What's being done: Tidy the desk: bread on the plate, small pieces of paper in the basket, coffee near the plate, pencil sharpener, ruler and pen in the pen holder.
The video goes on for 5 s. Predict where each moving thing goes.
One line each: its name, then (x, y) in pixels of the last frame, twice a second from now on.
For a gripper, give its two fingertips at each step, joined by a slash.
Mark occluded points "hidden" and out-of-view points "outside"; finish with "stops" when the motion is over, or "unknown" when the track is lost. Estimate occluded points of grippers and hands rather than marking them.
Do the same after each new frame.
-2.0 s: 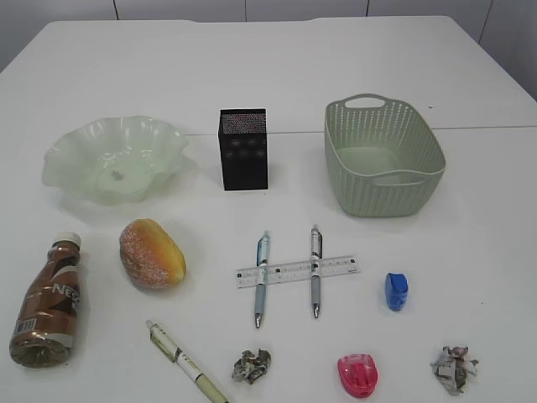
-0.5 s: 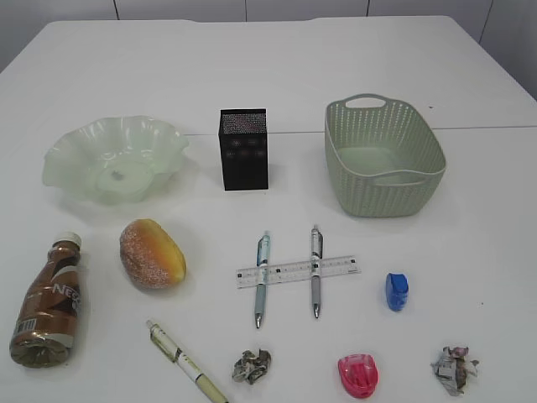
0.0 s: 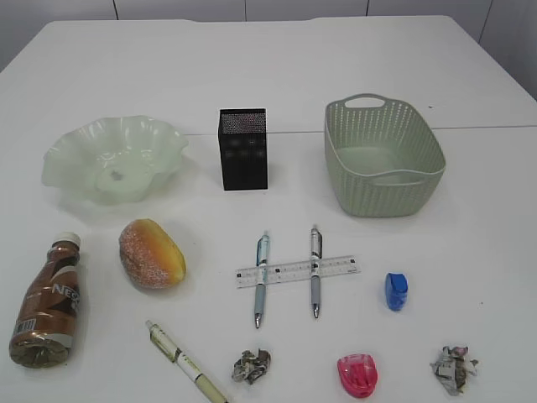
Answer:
sugared bread roll: (152, 254) (152, 254) (152, 254) (152, 254) (152, 254) (152, 254) (152, 254) (152, 254) (154, 253) (154, 252) (115, 198)
robot's left gripper: outside outside outside (70, 197)/(109, 180) (124, 254)/(159, 232) (138, 213)/(180, 185) (113, 251)/(158, 221) (120, 254)/(163, 225) (132, 264)/(171, 236) (140, 259)/(162, 243) (114, 201)/(140, 190)

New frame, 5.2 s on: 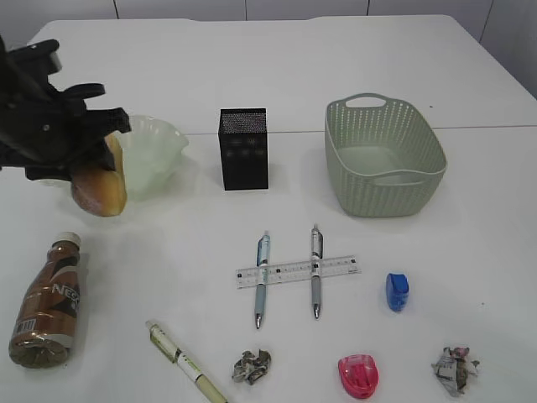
sugared bread roll: (99, 176) (86, 149) (92, 149) (92, 159) (116, 164) (130, 166) (125, 166) (132, 167) stops
robot's left gripper: (83, 172)/(110, 164) (68, 128)/(93, 123) (88, 124)/(110, 121) (76, 146)/(117, 141) (55, 135)/(98, 131) outside/(40, 149) outside outside outside outside outside
robot's right gripper: outside outside outside outside outside outside outside (529, 327)/outside (469, 352)/(515, 341) (448, 378)/(491, 368) (435, 376)/(478, 367)

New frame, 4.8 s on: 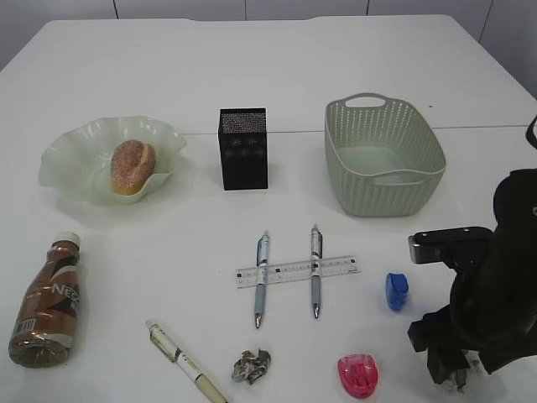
light crumpled paper ball: (456, 369) (454, 370) (460, 369) (461, 355) (419, 169) (394, 122) (369, 175) (369, 175) hidden hidden hidden
robot's right gripper: (439, 380)/(482, 370) (439, 374)/(472, 367) (451, 376)/(465, 372) (456, 361)/(461, 360) (408, 171)/(414, 170) (384, 116)/(390, 116) (356, 120)/(395, 116) (349, 154)/(393, 147) (294, 253)/(340, 234) (233, 318)/(287, 293) (219, 357)/(275, 342)

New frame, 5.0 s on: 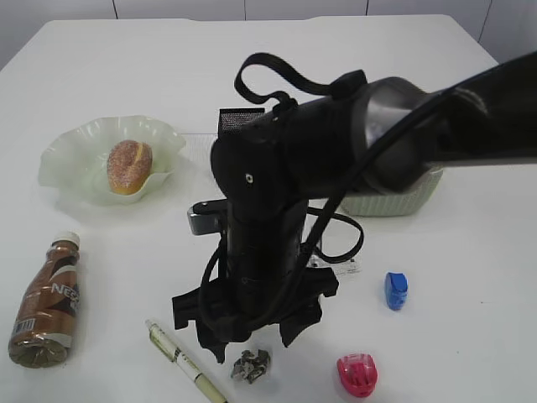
dark crumpled paper ball: (251, 366) (252, 366) (255, 363) (253, 353) (266, 281) (348, 137) (388, 110) (373, 172) stops
robot's left gripper: outside outside outside outside outside outside outside outside outside outside outside/(40, 262)
robot's right gripper: (219, 357)/(275, 342) (225, 381)/(280, 366) (235, 376)/(264, 369) (246, 372)/(250, 371) (235, 296)/(238, 295) (353, 127)/(355, 128) (374, 104)/(384, 106) (357, 115)/(398, 122) (402, 174)/(446, 173) (465, 227)/(515, 224) (456, 229)/(507, 229)

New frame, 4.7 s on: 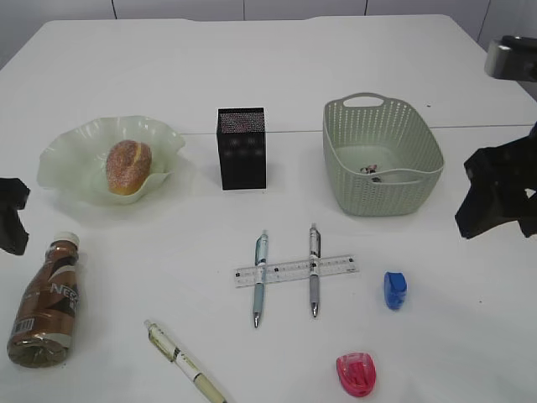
brown Nescafe coffee bottle: (48, 305) (48, 305) (48, 305) (55, 304) (55, 291) (40, 265) (24, 238) (14, 201) (12, 149) (43, 150) (74, 184)
robot's left gripper: outside/(18, 243) (8, 277)/(54, 266) (27, 280)/(74, 267) (44, 297)/(88, 285) (61, 294)/(94, 286) (61, 280)/(91, 280) (24, 239)/(56, 242) outside/(23, 170) outside/(28, 132) (30, 114)/(61, 123) (73, 176)/(100, 182)
robot's right gripper: (464, 229)/(515, 227) (455, 227)/(505, 227) (453, 223)/(503, 223) (452, 220)/(501, 220) (452, 220)/(501, 219) (453, 225)/(502, 223) (453, 225)/(502, 222) (453, 225)/(502, 222) (454, 226)/(502, 222) (453, 223)/(501, 219) (453, 222)/(500, 218)

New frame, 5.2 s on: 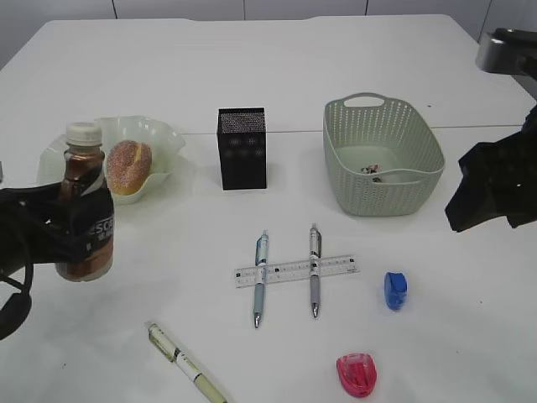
brown Nescafe coffee bottle: (85, 207) (117, 217) (122, 216) (123, 214) (122, 216) (128, 217) stops
robot's left gripper: (83, 192)/(109, 199) (120, 207)/(142, 213) (129, 207)/(151, 213) (125, 204)/(153, 211) (118, 206)/(150, 215) (109, 165)/(143, 175) (61, 81)/(101, 89) outside/(28, 153) outside outside outside
robot's right gripper: (453, 222)/(500, 218) (454, 221)/(501, 217) (459, 221)/(507, 215) (460, 221)/(507, 215) (460, 221)/(507, 215) (461, 221)/(507, 215) (461, 222)/(508, 216) (466, 230)/(513, 225) (461, 244)/(509, 241) (408, 262)/(453, 259) (383, 278)/(424, 275)

